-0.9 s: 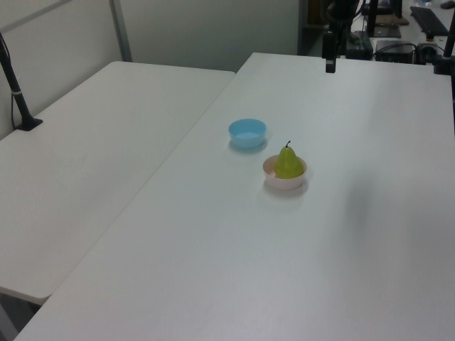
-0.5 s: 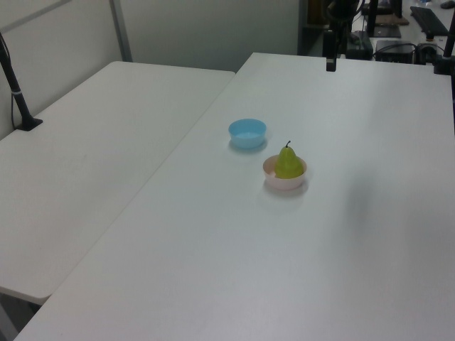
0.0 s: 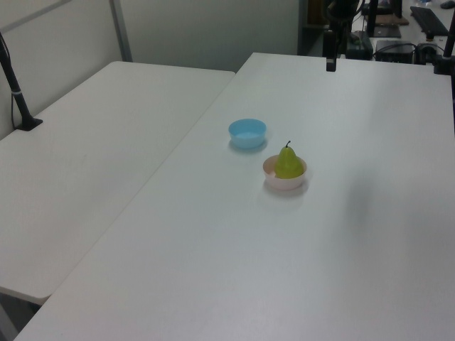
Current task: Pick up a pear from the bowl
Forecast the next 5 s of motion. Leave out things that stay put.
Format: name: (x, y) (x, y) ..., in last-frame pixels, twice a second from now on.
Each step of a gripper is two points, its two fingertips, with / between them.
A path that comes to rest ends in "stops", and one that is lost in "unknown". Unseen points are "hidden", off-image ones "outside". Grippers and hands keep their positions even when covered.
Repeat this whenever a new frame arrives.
green pear: (289, 164) (289, 164) (289, 164) (289, 164) (289, 164) (287, 165) (287, 166) (287, 151) (291, 125) (299, 109) (301, 116)
gripper: (341, 55)/(331, 71) (322, 72)/(313, 89) (303, 110)/(297, 128) (296, 135)/(290, 153) (294, 149)/(288, 166) (291, 160)/(285, 176) (289, 162)/(284, 176) (288, 152)/(283, 166) (295, 118)/(290, 130) (306, 97)/(300, 108) (305, 112)/(299, 123)

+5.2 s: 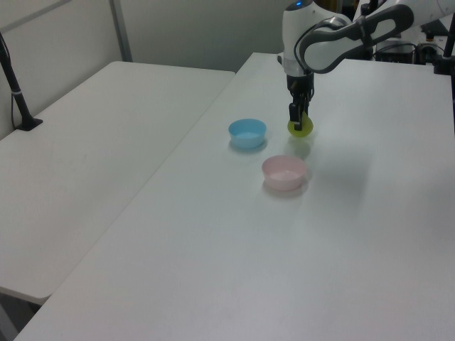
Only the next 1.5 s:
gripper: (305, 119)/(299, 130) (305, 111)/(297, 126) (312, 76)/(304, 92) (329, 59)/(317, 74)

